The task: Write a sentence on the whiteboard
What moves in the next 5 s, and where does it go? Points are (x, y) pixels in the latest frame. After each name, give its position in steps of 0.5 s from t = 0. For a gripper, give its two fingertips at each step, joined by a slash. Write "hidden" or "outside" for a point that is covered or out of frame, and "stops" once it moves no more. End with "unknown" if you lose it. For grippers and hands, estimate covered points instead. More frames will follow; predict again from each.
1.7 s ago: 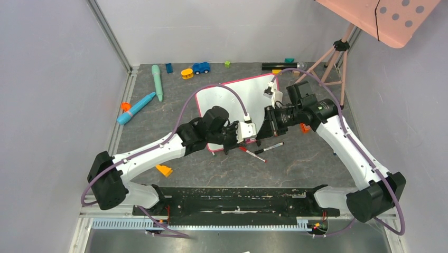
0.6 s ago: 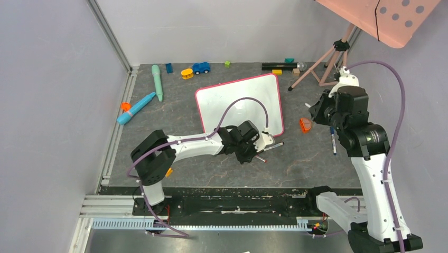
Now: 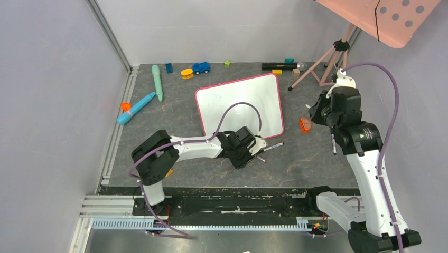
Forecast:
white marker with magenta ink: (316, 111) (304, 106) (294, 101) (285, 97) (278, 96) (272, 94) (270, 93) (270, 92) (270, 92) (272, 89) (273, 85)
robot's left gripper: (240, 161)/(243, 167) (226, 138)/(239, 148) (190, 137)/(205, 136) (189, 132)/(202, 132) (199, 135)/(210, 139) (206, 134)/(215, 140) (212, 135)/(218, 144) (219, 134)/(218, 141) (213, 129)/(215, 135) (208, 119)/(210, 125) (209, 111)/(210, 118)
robot's right gripper: (312, 109)/(313, 110) (300, 105)/(301, 105) (289, 99)/(290, 99) (282, 97)/(283, 97) (277, 96)/(278, 96) (270, 93)/(271, 93) (268, 92)/(269, 92) (269, 91)/(270, 90) (269, 90)/(270, 90) (270, 88)/(271, 88) (271, 83)/(272, 83)

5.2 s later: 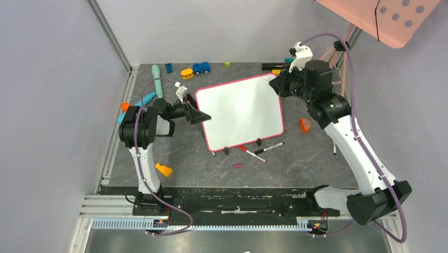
white marker with magenta ink: (274, 83) (272, 83) (270, 81) (270, 86) (269, 85) (263, 87) (255, 88) (251, 89) (250, 91) (248, 91) (246, 96)
robot's left gripper: (210, 110)/(211, 117) (210, 111)/(211, 118) (208, 117)/(211, 122) (212, 118)/(213, 126) (213, 116)/(214, 125) (213, 120)/(213, 124) (212, 122)/(213, 129) (214, 123)/(214, 127) stops
robot's right gripper: (272, 81)/(273, 81) (270, 81)/(271, 81) (268, 80)/(269, 80) (268, 85)/(269, 85) (269, 83)/(270, 83) (261, 86)/(262, 86) (252, 87)/(253, 86) (250, 88)/(250, 88) (247, 91)/(249, 90) (246, 91)/(247, 90) (246, 96)/(247, 96)

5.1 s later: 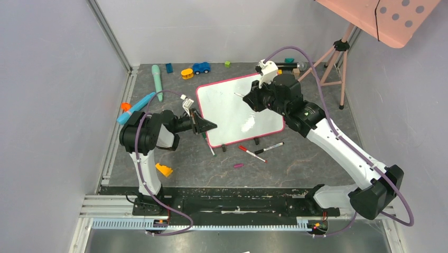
white marker with magenta ink: (246, 98) (242, 99) (235, 103) (227, 103) (219, 101) (212, 97) (210, 94) (209, 96) (210, 96) (211, 99) (211, 102)
robot's right gripper: (245, 97)/(246, 96) (241, 98)/(242, 98) (234, 103)/(235, 102) (225, 102)/(226, 102) (217, 99)/(218, 98) (210, 96)/(211, 95) (209, 94)/(210, 94) (208, 96)/(209, 95) (210, 95)/(211, 95) (210, 96)/(211, 95) (212, 102)/(213, 102)

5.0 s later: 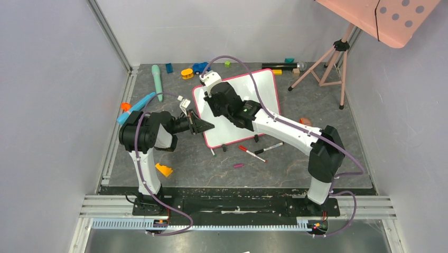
white marker with magenta ink: (211, 103) (212, 103) (211, 99) (211, 96) (211, 95) (215, 95) (218, 97) (217, 101) (215, 105) (220, 101) (224, 99)
robot's right gripper: (213, 103)/(214, 102) (213, 104)/(214, 104) (210, 95)/(211, 95) (210, 95)/(211, 95) (211, 95)/(212, 95) (215, 93)/(216, 93) (220, 97)/(221, 96) (217, 103)/(218, 102) (213, 103)/(214, 103) (220, 96)/(221, 96) (223, 97)/(224, 97)

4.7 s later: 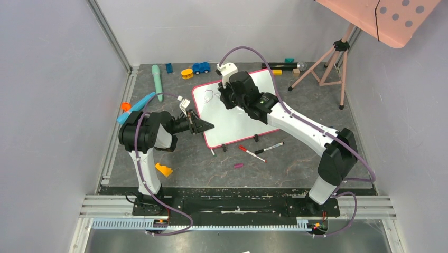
white marker with magenta ink: (224, 99) (224, 99) (223, 100) (225, 99) (227, 104) (227, 103) (227, 99) (235, 95) (239, 92) (239, 93) (236, 99)
robot's right gripper: (222, 97)/(223, 96) (223, 98)/(224, 97) (222, 99)/(223, 98) (224, 96)/(225, 96) (226, 102)/(227, 101) (226, 101)/(227, 100) (225, 96)/(226, 96) (230, 96)/(231, 95) (236, 90)/(237, 90) (238, 91)/(239, 91) (233, 97)/(234, 97)

